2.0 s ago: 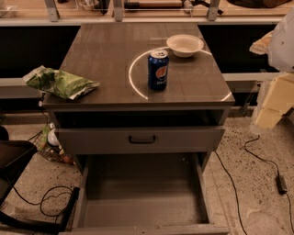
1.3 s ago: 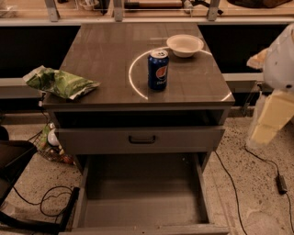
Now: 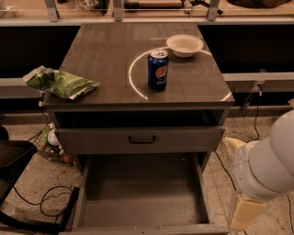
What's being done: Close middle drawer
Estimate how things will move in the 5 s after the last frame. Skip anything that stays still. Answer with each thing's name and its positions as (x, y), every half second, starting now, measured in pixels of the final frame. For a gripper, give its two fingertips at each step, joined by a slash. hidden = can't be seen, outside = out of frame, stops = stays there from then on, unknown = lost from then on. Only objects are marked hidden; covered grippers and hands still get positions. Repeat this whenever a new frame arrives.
robot gripper: (225, 139)/(233, 228) (212, 149)/(220, 228) (195, 174)/(204, 233) (195, 189)/(203, 233) outside outside outside outside outside outside outside

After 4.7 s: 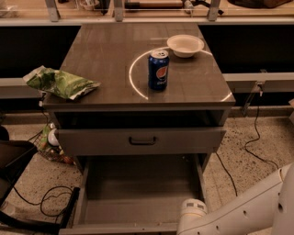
gray drawer with black handle: (144, 199) (144, 195) (143, 191) (143, 179) (142, 177) stops
robot gripper: outside outside (167, 220)/(181, 227) (161, 204)/(175, 210) (159, 201)/(174, 207) (159, 201)/(174, 206) (159, 201)/(174, 206) (160, 202)/(175, 207) (164, 210)/(178, 216) (166, 214)/(181, 220) (165, 207)/(180, 212)

